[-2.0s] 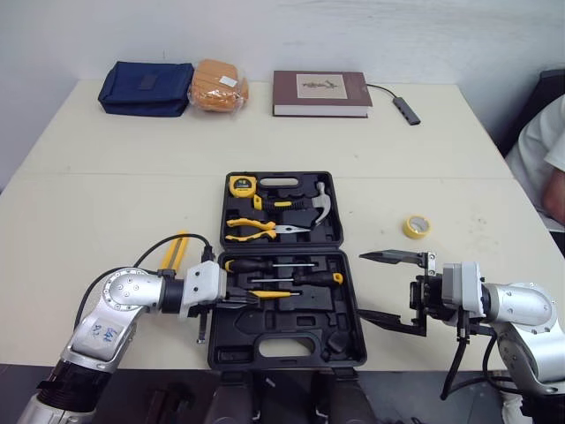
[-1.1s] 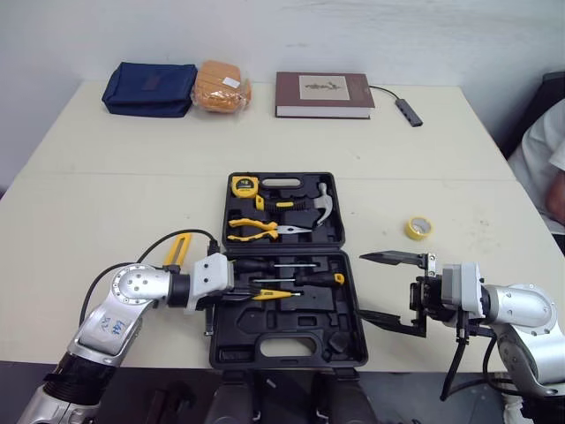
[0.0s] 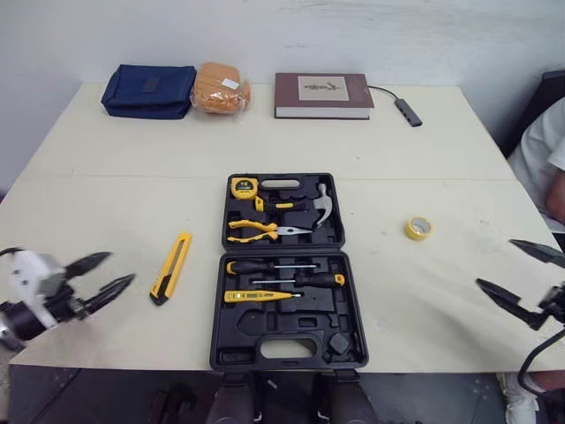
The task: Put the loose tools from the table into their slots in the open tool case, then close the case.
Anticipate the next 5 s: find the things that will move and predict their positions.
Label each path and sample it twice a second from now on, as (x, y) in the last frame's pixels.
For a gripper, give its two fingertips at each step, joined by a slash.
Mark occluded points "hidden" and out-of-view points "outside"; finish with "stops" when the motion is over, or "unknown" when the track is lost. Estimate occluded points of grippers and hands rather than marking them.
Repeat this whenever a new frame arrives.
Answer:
yellow voltage tester pen: (260, 296) (254, 299) (249, 301) (252, 300) stops
yellow utility knife: (171, 269) (164, 273) (158, 277) (162, 275) (168, 271) (174, 262) (186, 243) (210, 254) (241, 284) (273, 315) (281, 325)
yellow tape roll: (418, 228) (411, 226) (405, 224) (410, 225) (415, 226) stops
left gripper: (112, 253)/(136, 275) (14, 295)/(47, 299) (42, 266)/(85, 276) (108, 255)/(149, 273) (153, 253)/(189, 275) (165, 247)/(193, 268) (181, 238)/(200, 253) (204, 252)/(217, 265) (232, 281)/(240, 296) (259, 310)/(263, 326) (266, 313)/(267, 326)
right gripper: (508, 240)/(476, 281) (559, 261)/(545, 300) (532, 243)/(499, 277) (436, 235)/(414, 282) (369, 233)/(360, 291) (373, 237)/(364, 294) (385, 244)/(374, 300) (386, 255)/(378, 312) (382, 268)/(376, 327) (377, 281)/(375, 343) (377, 283)/(374, 344)

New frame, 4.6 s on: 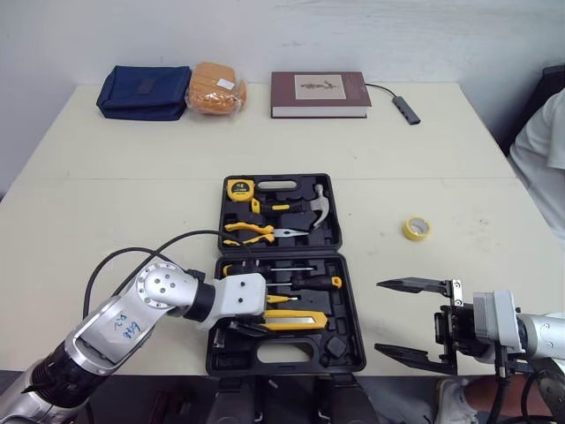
left gripper: (265, 316)/(267, 332) (266, 312)/(267, 324) (271, 311)/(271, 320) (279, 314)/(281, 322) (287, 317)/(291, 324) (286, 314)/(289, 320) (282, 310)/(284, 316) (209, 279)/(226, 294) (72, 266)/(112, 277) (80, 247)/(121, 258) (185, 227)/(207, 260)
right gripper: (376, 284)/(374, 346) (377, 282)/(374, 344) (378, 281)/(374, 341) (379, 280)/(374, 338) (381, 279)/(375, 335) (385, 276)/(378, 332) (391, 273)/(382, 328) (453, 259)/(428, 304) (544, 258)/(523, 291) (541, 243)/(511, 270) (468, 221)/(440, 249)

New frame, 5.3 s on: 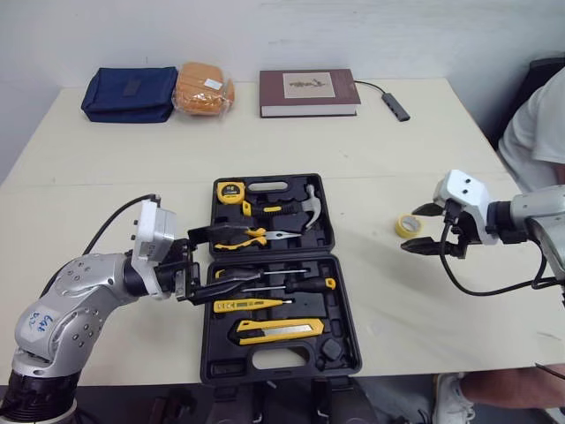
yellow tape roll: (408, 226) (409, 224) (407, 225) (389, 241) (346, 277) (327, 310) (326, 340) (332, 340) stops
left gripper: (254, 227)/(262, 275) (264, 239)/(272, 290) (266, 242)/(275, 295) (266, 251)/(272, 306) (263, 270)/(260, 330) (261, 284)/(254, 345) (260, 293)/(252, 355) (262, 293)/(254, 355) (262, 291)/(256, 353) (262, 291)/(256, 352) (262, 287)/(256, 347)
right gripper: (411, 213)/(400, 246) (405, 218)/(398, 249) (406, 221)/(401, 244) (389, 239)/(385, 253) (349, 278)/(344, 295) (332, 311)/(328, 330) (330, 341)/(328, 360) (333, 338)/(341, 369) (328, 338)/(357, 395) (334, 326)/(359, 381) (327, 332)/(336, 358)

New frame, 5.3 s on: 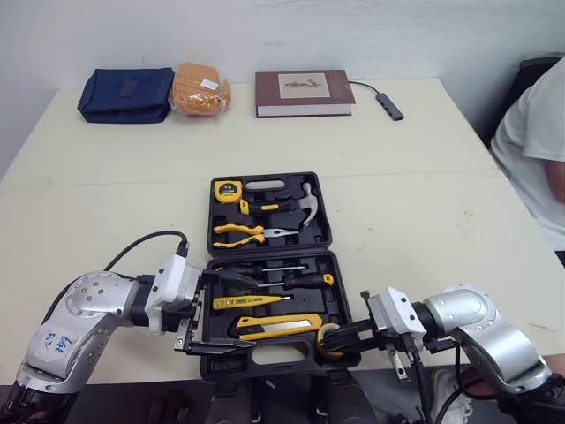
yellow voltage tester pen: (249, 301) (249, 301) (247, 301) (247, 302) (250, 302) (249, 303) (249, 301) (252, 287) (250, 284) (248, 285) (245, 286)
yellow utility knife: (275, 327) (275, 327) (272, 327) (273, 327) (275, 328) (275, 329) (274, 327) (275, 312) (274, 309) stops
yellow tape roll: (332, 341) (331, 342) (328, 342) (329, 343) (331, 346) (331, 346) (330, 345) (331, 329) (328, 327) stops
black plastic tool case: (276, 277) (276, 277) (274, 278) (274, 279) (277, 279) (276, 280) (276, 278) (278, 265) (277, 263) (274, 263) (271, 263)
left gripper: (262, 284)/(256, 344) (262, 284)/(256, 343) (257, 278)/(255, 335) (221, 253)/(233, 299) (180, 230)/(203, 254) (196, 253)/(204, 259) (206, 257)/(211, 260) (212, 246)/(217, 249) (205, 235)/(213, 241) (179, 204)/(200, 220) (211, 214)/(215, 223)
right gripper: (322, 336)/(321, 344) (317, 345)/(317, 352) (312, 344)/(313, 351) (337, 308)/(337, 313) (363, 257)/(362, 262) (345, 245)/(344, 250) (333, 249)/(333, 253) (331, 240)/(331, 245) (338, 230)/(333, 238) (360, 199)/(341, 215) (320, 206)/(318, 215)

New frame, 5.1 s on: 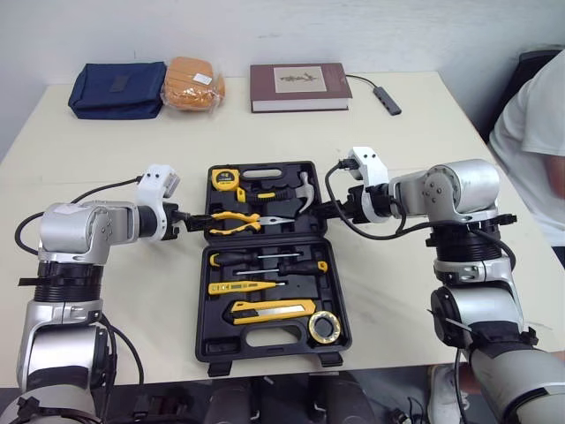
yellow voltage tester pen: (245, 286) (245, 284) (245, 281) (244, 269) (248, 250) hidden hidden hidden hidden hidden hidden
yellow utility knife: (269, 311) (269, 309) (267, 305) (265, 293) (270, 272) (274, 272) (280, 282) hidden hidden hidden hidden
yellow tape roll: (324, 327) (323, 325) (321, 323) (318, 312) (321, 288) (326, 286) (332, 297) hidden hidden hidden hidden
black plastic tool case: (270, 263) (270, 262) (269, 259) (268, 242) (270, 206) (276, 218) (284, 258) (284, 268) stops
left gripper: (218, 216)/(218, 223) (220, 215)/(219, 222) (222, 213)/(221, 220) (219, 202)/(220, 209) (213, 179)/(217, 185) (191, 186)/(205, 199) (160, 211)/(188, 236) (141, 218)/(173, 243) (161, 214)/(182, 229) (220, 206)/(224, 210) (235, 213)/(239, 218)
right gripper: (312, 208)/(313, 215) (309, 211)/(312, 218) (312, 209)/(315, 216) (319, 197)/(320, 204) (325, 178)/(324, 185) (341, 190)/(333, 207) (364, 221)/(346, 254) (395, 240)/(372, 275) (397, 282)/(381, 304) (359, 328)/(358, 332) (342, 311)/(341, 315)

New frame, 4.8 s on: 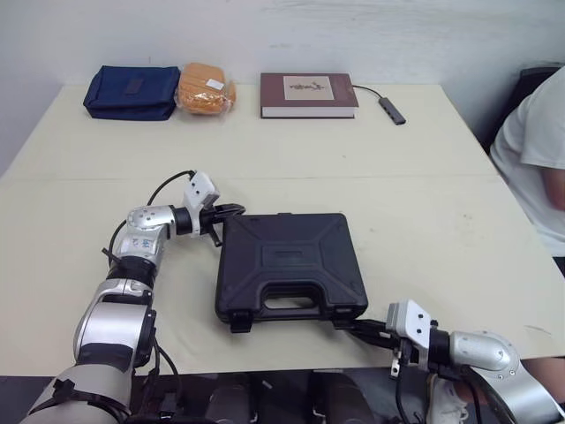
black plastic tool case: (290, 269) (281, 265) (274, 265) (267, 266) (272, 265) (276, 265) (277, 267) (276, 268) (272, 268) (268, 269) (264, 270)
left gripper: (241, 206)/(245, 210) (227, 224)/(228, 229) (214, 234)/(216, 238) (204, 238)/(207, 241) (271, 232)/(272, 236) (337, 227)/(336, 231) (340, 233)/(339, 237) (340, 236)/(339, 240) (336, 236)/(335, 241) (332, 237)/(331, 241) (327, 237)/(326, 241)
right gripper: (343, 323)/(343, 328) (340, 292)/(338, 296) (336, 270)/(334, 275) (333, 255)/(331, 260) (351, 261)/(350, 265) (370, 266)/(368, 269) (360, 257)/(358, 261) (352, 251)/(350, 254) (346, 248)/(344, 252) (340, 245)/(339, 249) (334, 244)/(333, 247)

